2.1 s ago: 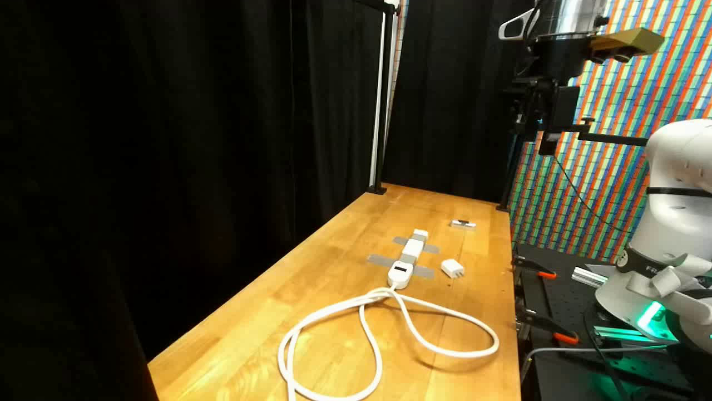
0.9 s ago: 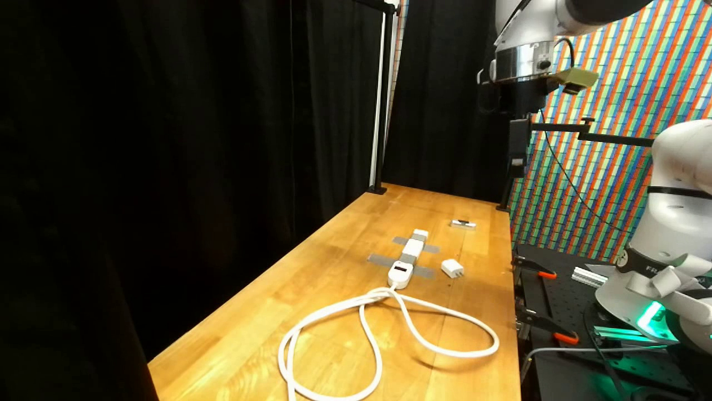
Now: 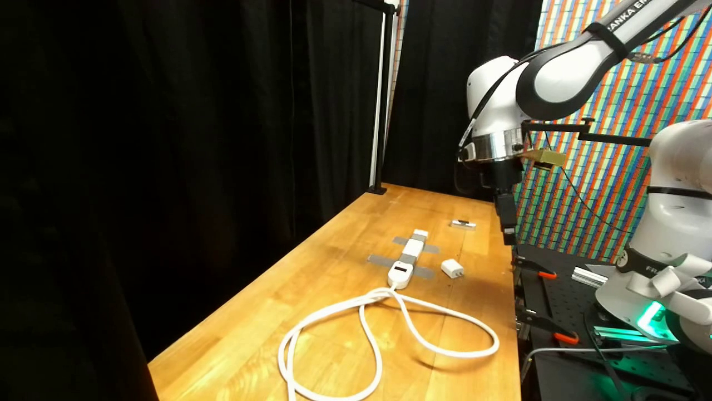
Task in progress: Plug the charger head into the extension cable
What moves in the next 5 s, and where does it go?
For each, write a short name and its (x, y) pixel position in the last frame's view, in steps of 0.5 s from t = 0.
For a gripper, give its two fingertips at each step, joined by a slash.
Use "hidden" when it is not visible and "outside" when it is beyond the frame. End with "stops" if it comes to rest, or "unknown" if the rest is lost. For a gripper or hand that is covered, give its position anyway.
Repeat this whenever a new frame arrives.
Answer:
gripper: (506, 231)/(511, 244) (500, 243)/(521, 256) (476, 245)/(503, 255) (454, 252)/(486, 254) (443, 255)/(475, 251) (428, 267)/(460, 261) (431, 275)/(459, 266) (457, 274)/(480, 262) (446, 272)/(473, 262) (434, 271)/(461, 263) (439, 271)/(453, 267)

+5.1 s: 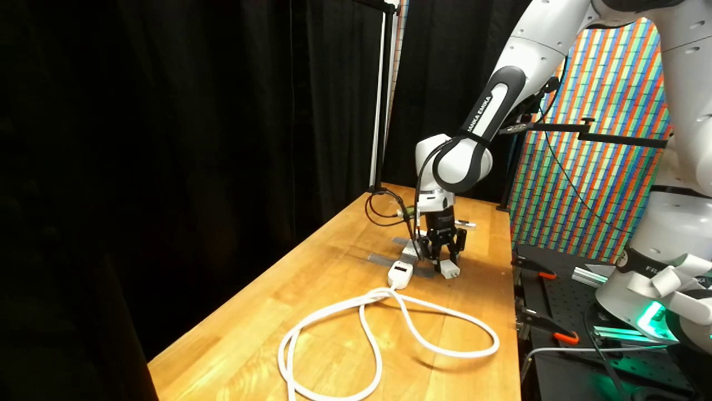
white charger head: (449, 268) (452, 261) (453, 247) (448, 234) (439, 229) (431, 230) (441, 228) (449, 228) (436, 239) (422, 244) (425, 245)
gripper: (439, 271)/(453, 267) (443, 263)/(458, 259) (447, 245)/(464, 244) (444, 232)/(459, 234) (437, 222)/(448, 229) (433, 224)/(437, 234) (445, 221)/(445, 233) (457, 220)/(454, 232) (446, 233)/(439, 243) (432, 238)/(422, 245) (431, 241)/(421, 248)

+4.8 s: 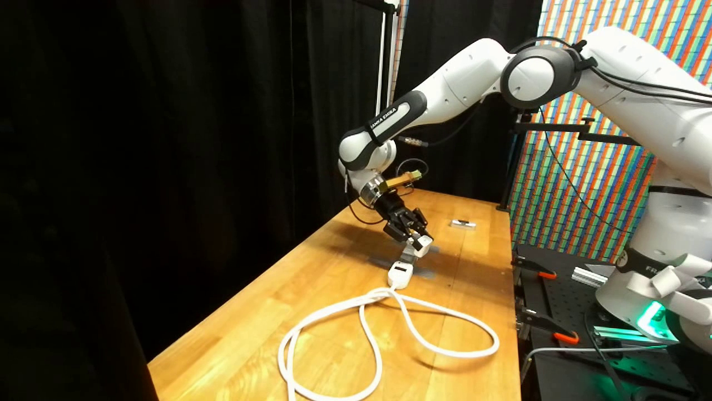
white charger head: (422, 246) (430, 242) (444, 238) (452, 236) (452, 235) (448, 236) hidden hidden hidden hidden hidden
gripper: (432, 241)/(423, 248) (436, 237)/(429, 244) (450, 231)/(451, 238) (454, 227)/(462, 232) (445, 227)/(458, 231) (440, 228)/(456, 230) (423, 218)/(439, 218) (396, 208)/(412, 206) (397, 220)/(412, 217) (401, 231)/(417, 230) (407, 234)/(422, 237)

